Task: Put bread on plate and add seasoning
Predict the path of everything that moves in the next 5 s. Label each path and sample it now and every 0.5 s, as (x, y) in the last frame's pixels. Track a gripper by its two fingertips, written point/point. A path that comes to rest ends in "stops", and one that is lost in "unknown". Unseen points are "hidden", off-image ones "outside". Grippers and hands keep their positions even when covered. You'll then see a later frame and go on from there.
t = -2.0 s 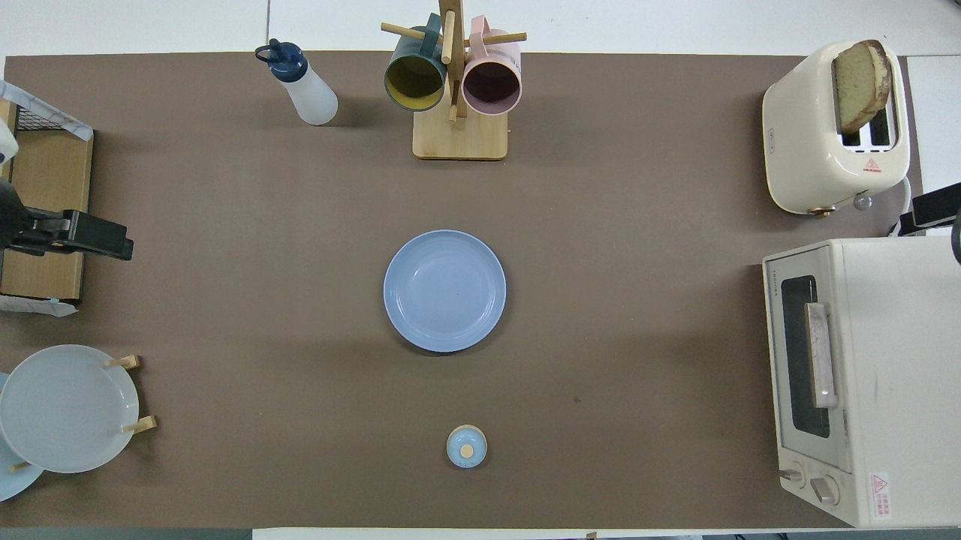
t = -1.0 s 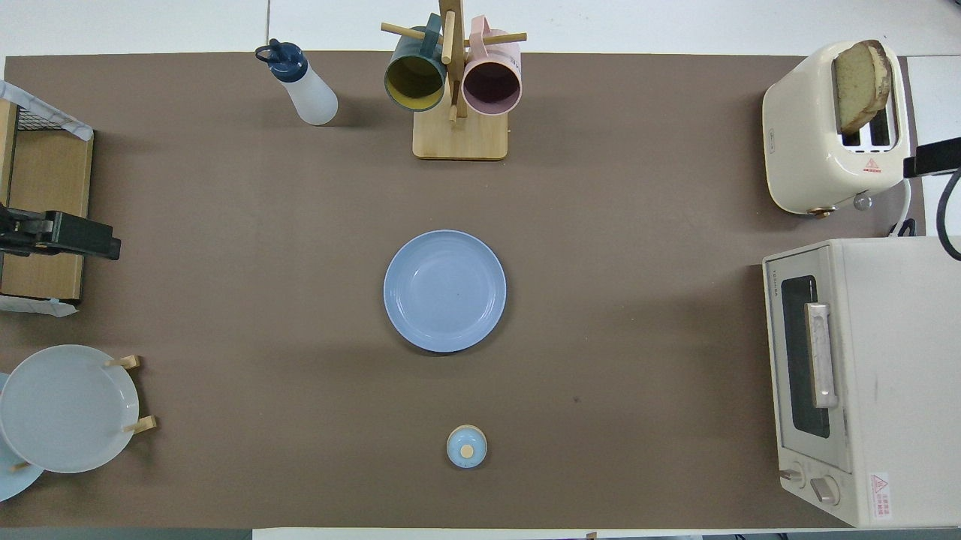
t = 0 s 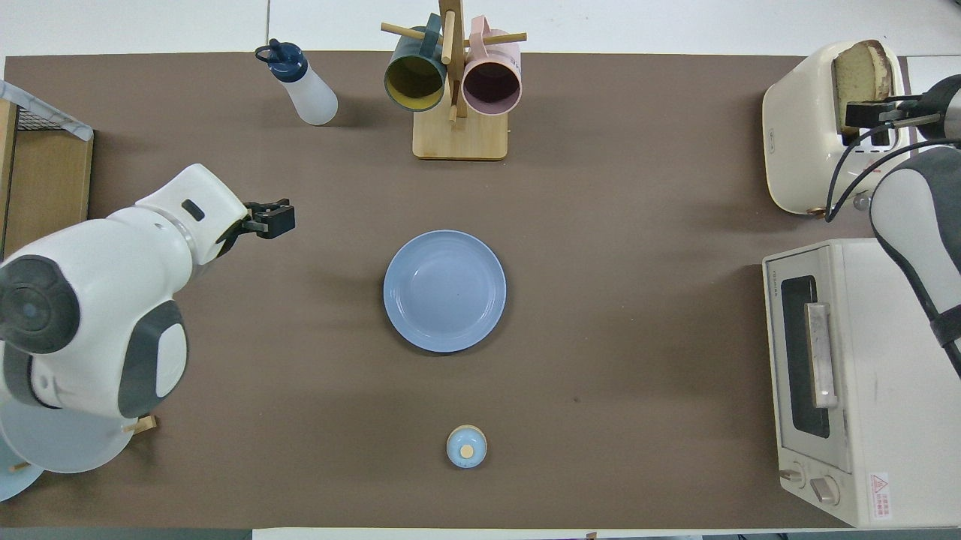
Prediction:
slice of bread: (857, 90) (857, 90) (866, 84) (825, 117) (649, 183) (482, 234) (429, 265) (421, 283) (442, 289) (461, 286) (459, 283)
seasoning bottle with blue cap: (303, 85) (303, 85) (303, 85) (303, 85) (303, 85) (306, 84) (309, 81) (303, 78) (273, 69) (226, 72) (197, 156)
robot's left gripper: (282, 202)/(218, 197) (334, 187)/(280, 184) (337, 148)/(283, 152) (341, 121)/(287, 125) (334, 106)/(280, 111) (347, 97)/(295, 101) (333, 80)/(298, 83) (321, 78)/(291, 80) (295, 72)/(269, 75) (248, 76)/(218, 67) (203, 188)/(178, 162)
robot's right gripper: (923, 99)/(852, 109) (900, 89)/(864, 93) (890, 82)/(882, 84) (873, 105)/(867, 108) (679, 167)/(673, 169) (498, 229)/(493, 229) (428, 254)/(423, 254) (428, 283)/(424, 282) (461, 287)/(457, 286) (491, 293)/(485, 291) (507, 286)/(458, 271)

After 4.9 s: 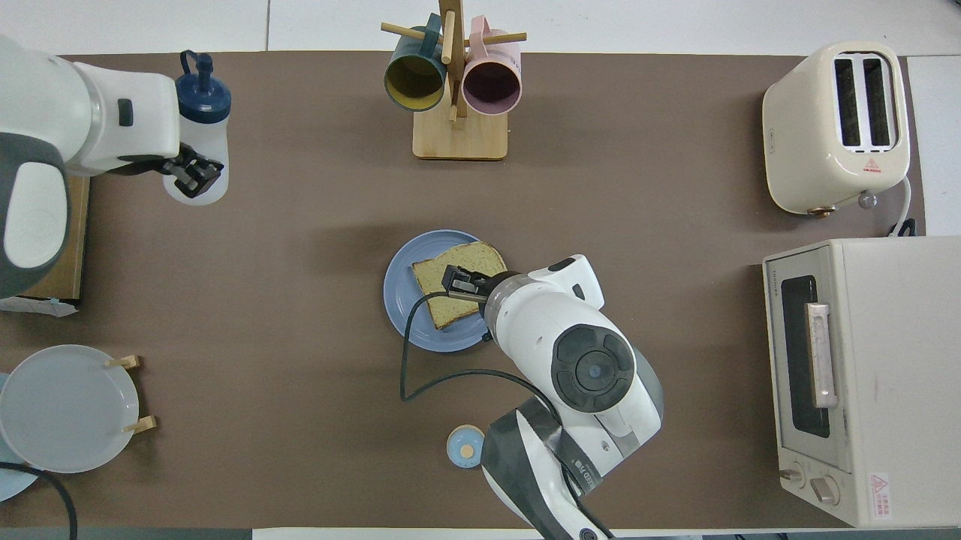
seasoning bottle with blue cap: (198, 135) (192, 271) (217, 310) (235, 335) (237, 337) (239, 337) (239, 337) (240, 337) (240, 337) (237, 335) (235, 332)
robot's left gripper: (213, 164)/(186, 141) (188, 305)/(178, 271) (215, 347)/(210, 313) (232, 360)/(230, 325) (238, 361)/(237, 326) (241, 360)/(240, 325) (242, 360)/(241, 325) (242, 360)/(241, 325) (242, 361)/(241, 326) (242, 360)/(240, 326) (235, 351)/(232, 316)
robot's right gripper: (504, 288)/(462, 276) (515, 277)/(458, 259) (468, 275)/(403, 238) (358, 321)/(288, 299) (325, 328)/(265, 316) (309, 330)/(262, 321) (297, 324)/(262, 318) (290, 316)/(270, 313) (291, 315)/(273, 311) (288, 312)/(276, 309) (259, 284)/(255, 282)

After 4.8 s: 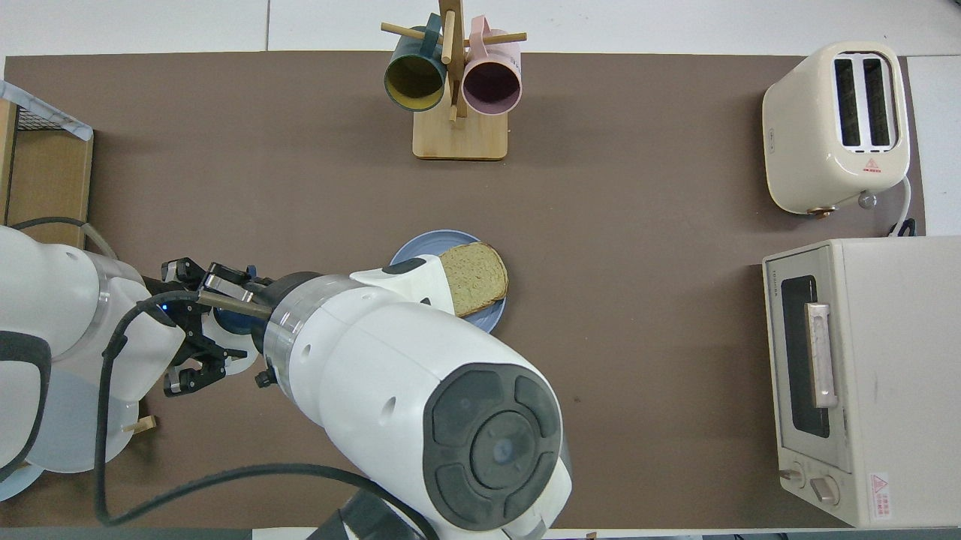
seasoning bottle with blue cap: (233, 330) (240, 336) (250, 326) (270, 313) (318, 295) (390, 285) (359, 282) (350, 273) (376, 261) (357, 241) (369, 244)
robot's left gripper: (237, 351)/(235, 316) (242, 358)/(240, 323) (241, 359)/(240, 324) (256, 337)/(249, 303) (293, 319)/(286, 288) (336, 309)/(331, 280) (339, 293)/(335, 265) (325, 288)/(325, 259) (349, 262)/(356, 234) (340, 249)/(348, 222) (330, 240)/(337, 213)
robot's right gripper: (263, 291)/(253, 288) (280, 258)/(261, 248) (431, 249)/(365, 209) (754, 226)/(680, 210) (915, 251)/(832, 244) (935, 240)/(852, 233) (949, 236)/(866, 229) outside/(888, 230) stops

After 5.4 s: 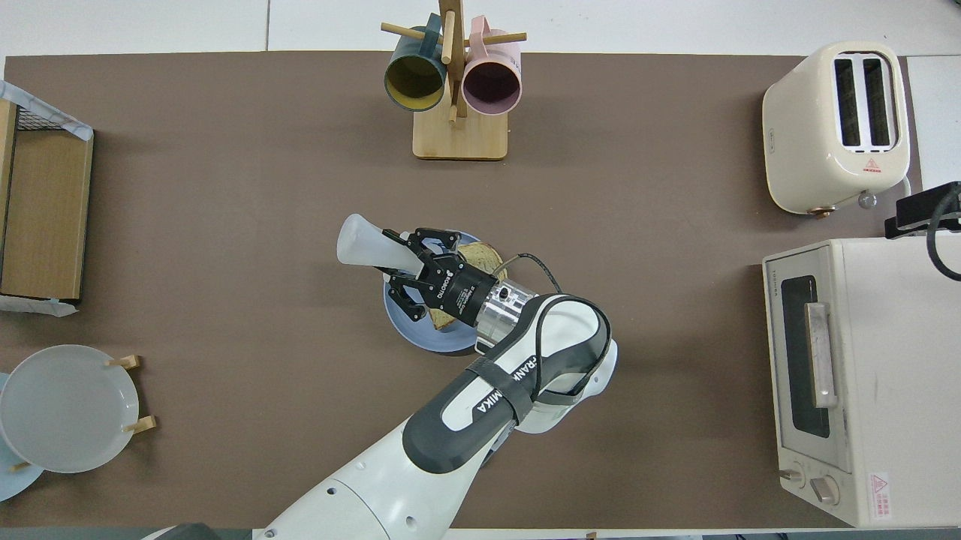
seasoning bottle with blue cap: (393, 255) (354, 233) (352, 237) (354, 243) hidden (275, 112) (280, 88) (288, 89) (290, 96) stops
robot's left gripper: (371, 258)/(382, 231) (327, 238)/(334, 210) (353, 251)/(361, 224) (317, 244)/(310, 212) (282, 181)/(254, 157) (279, 109)/(247, 98) (295, 92)/(267, 86) (308, 91)/(282, 85) (300, 94)/(275, 87) (304, 104)/(279, 98) (311, 110)/(266, 98)

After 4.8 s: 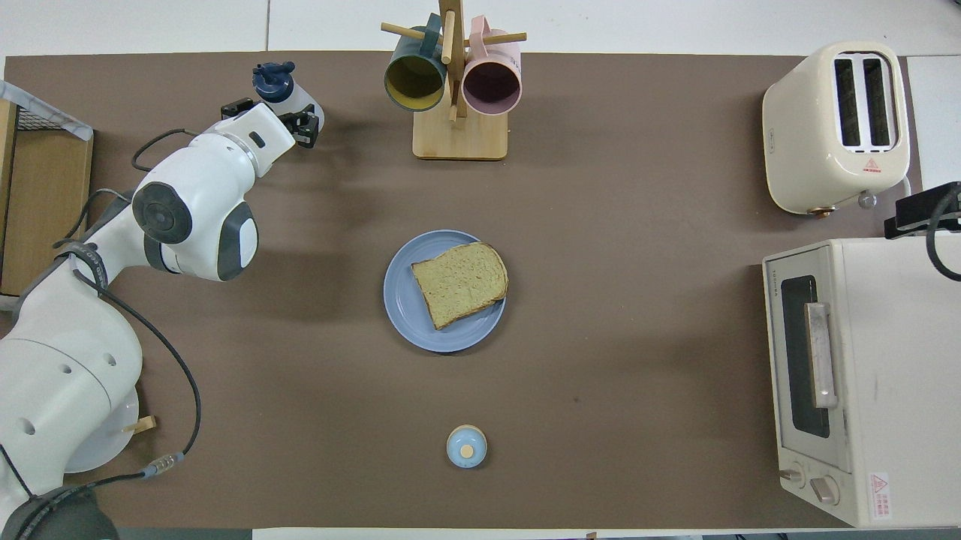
robot's left gripper: (307, 106)/(274, 98) (312, 113)/(261, 100) (300, 143)/(247, 130) (316, 189)/(254, 173) (266, 188)/(186, 174) (143, 218)/(57, 194) (127, 248)/(37, 219) (96, 240)/(1, 233) (135, 235)/(55, 237) (86, 237)/outside (110, 251)/(27, 251)

